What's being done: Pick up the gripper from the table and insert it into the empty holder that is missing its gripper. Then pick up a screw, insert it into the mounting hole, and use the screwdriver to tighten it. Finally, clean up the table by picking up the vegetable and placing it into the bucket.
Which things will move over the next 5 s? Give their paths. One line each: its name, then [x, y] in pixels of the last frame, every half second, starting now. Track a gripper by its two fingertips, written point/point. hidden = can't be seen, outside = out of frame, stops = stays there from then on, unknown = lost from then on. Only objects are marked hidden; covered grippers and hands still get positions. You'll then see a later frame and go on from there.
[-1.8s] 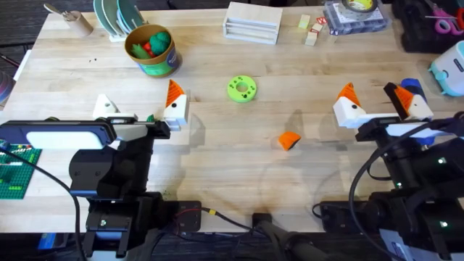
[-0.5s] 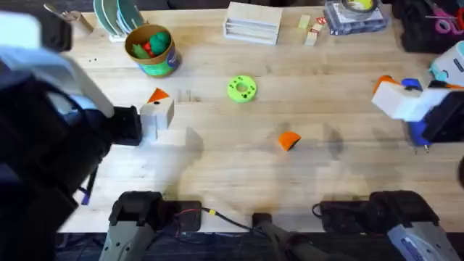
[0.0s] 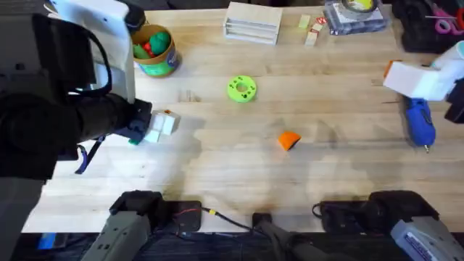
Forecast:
left gripper: [112, 109]/[167, 111] [99, 105]/[152, 107] [85, 80]/[146, 80] [86, 39]/[165, 41] [104, 26]/[190, 37] [111, 16]/[200, 40] [118, 6]/[210, 42] [129, 31]/[217, 67] [139, 61]/[219, 91] [150, 77]/[221, 102] [159, 86]/[223, 108]
right gripper: [392, 62]/[441, 67] [392, 62]/[441, 67] [392, 62]/[441, 67] [392, 62]/[441, 67] [389, 69]/[438, 72] [384, 86]/[430, 85] [378, 102]/[422, 98] [374, 117]/[416, 112] [373, 123]/[415, 117] stops

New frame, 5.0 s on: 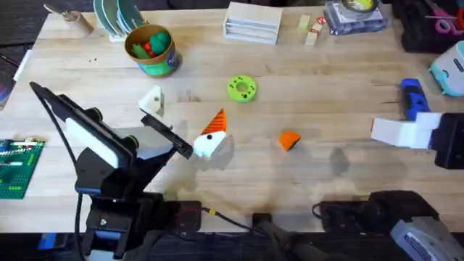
left gripper: [159, 86]/[223, 108] [159, 86]/[223, 108] [171, 89]/[231, 120] [186, 94]/[241, 136] [194, 98]/[244, 146] [196, 100]/[246, 149] stops
right gripper: [373, 123]/[415, 117] [373, 123]/[415, 117] [373, 123]/[415, 117] [373, 123]/[415, 117] [373, 123]/[415, 117] [373, 123]/[415, 117] [373, 122]/[415, 116] [370, 115]/[409, 112] [358, 125]/[393, 121] [320, 134]/[349, 129] [300, 140]/[325, 130]

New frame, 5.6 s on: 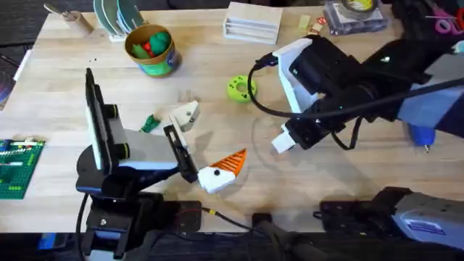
orange gripper finger: hidden [287, 142] [294, 133] [289, 113] [260, 104] [225, 114] [218, 120] [216, 118] [211, 116] [201, 112] [193, 109]
left gripper: [197, 102]/[246, 149] [197, 102]/[246, 149] [197, 102]/[246, 149] [197, 102]/[246, 149] [197, 102]/[246, 149] [197, 102]/[246, 149] [197, 102]/[246, 149] [197, 101]/[246, 148] [194, 100]/[244, 145] [186, 97]/[239, 137] [179, 95]/[235, 130]
right gripper: [283, 146]/[303, 129] [284, 144]/[297, 134] [292, 131]/[300, 129] [289, 111]/[295, 116] [261, 104]/[266, 111] [225, 112]/[231, 121] [218, 116]/[225, 127] [216, 114]/[222, 126] [211, 112]/[218, 124] [200, 107]/[208, 121] [187, 104]/[197, 120]

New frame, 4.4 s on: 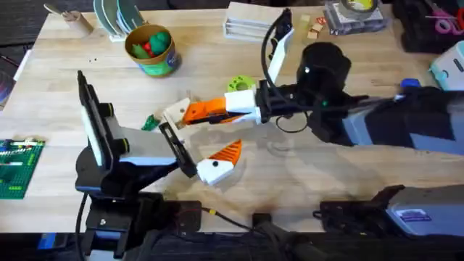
orange gripper finger: [204, 113] [192, 109] [195, 110] [197, 112] [196, 112] [195, 112] [195, 112] [202, 117] [210, 121] [213, 124] [213, 124]
left gripper: [188, 98]/[241, 139] [178, 94]/[234, 128] [184, 97]/[238, 134] [188, 99]/[241, 139] [188, 99]/[240, 139] [188, 99]/[240, 139] [188, 99]/[240, 139] [207, 109]/[244, 151] [226, 119]/[248, 163] [234, 124]/[250, 169] [235, 125]/[250, 170]
right gripper: [203, 108]/[211, 122] [186, 104]/[196, 120] [189, 104]/[199, 119] [191, 104]/[201, 119] [190, 104]/[201, 117] [190, 105]/[200, 117] [190, 105]/[200, 117] [195, 101]/[206, 114] [200, 97]/[211, 111] [217, 84]/[228, 97] [241, 65]/[254, 77]

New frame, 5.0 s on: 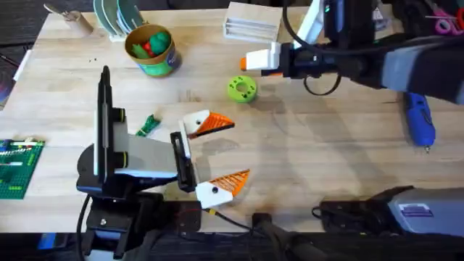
right gripper: [241, 65]/[254, 77] [239, 77]/[253, 80] [238, 90]/[253, 84] [237, 100]/[252, 87] [239, 98]/[248, 91] [240, 97]/[246, 93] [241, 96]/[245, 93] [242, 96]/[246, 92] [243, 94]/[246, 90] [247, 85]/[250, 81] [232, 83]/[236, 80]

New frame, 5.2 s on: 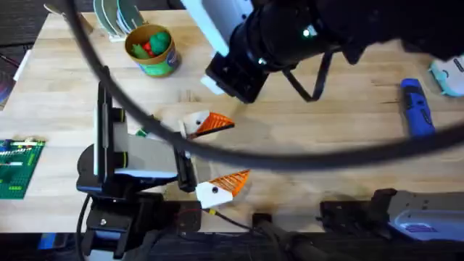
orange gripper finger: [213, 124] [213, 124] [213, 124] [213, 124] [213, 124] [214, 126] [217, 137] [219, 143] stops
left gripper: [235, 125]/[249, 170] [235, 125]/[249, 170] [235, 125]/[249, 170] [235, 125]/[249, 170] [235, 125]/[249, 170] [236, 127]/[249, 167] [239, 137]/[245, 154] [241, 142]/[243, 149] stops
right gripper: [220, 86]/[224, 83] [198, 113]/[202, 109] [197, 118]/[201, 115] [196, 121]/[200, 118] [194, 125]/[202, 117] [189, 116]/[216, 93] [221, 52]/[259, 32] [321, 22]/[378, 17] [373, 27]/[433, 30] [393, 55]/[445, 61] [413, 83]/[457, 93]

